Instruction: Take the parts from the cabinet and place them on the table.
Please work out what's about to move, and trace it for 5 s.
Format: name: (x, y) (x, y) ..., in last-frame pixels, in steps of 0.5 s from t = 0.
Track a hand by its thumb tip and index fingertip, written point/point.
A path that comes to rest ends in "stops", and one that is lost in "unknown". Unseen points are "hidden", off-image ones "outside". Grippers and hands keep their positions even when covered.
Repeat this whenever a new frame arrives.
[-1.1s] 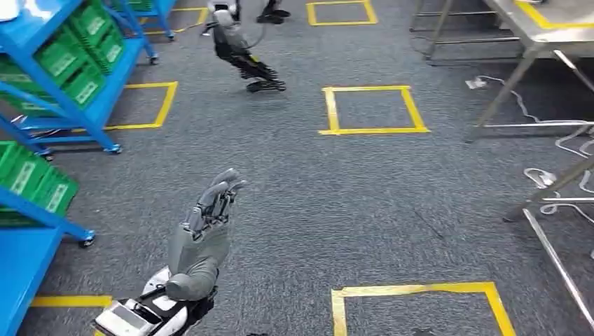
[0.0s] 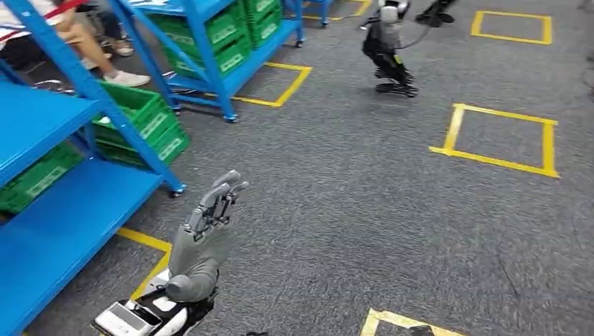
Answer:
left robot hand: (175, 289)/(227, 187) (171, 286)/(224, 185) (168, 288)/(221, 187) (166, 289)/(215, 187) (164, 292)/(213, 190) (162, 295)/(211, 190) (158, 295)/(209, 189) (152, 293)/(204, 186) (154, 295)/(206, 188) (142, 260)/(164, 186) outside

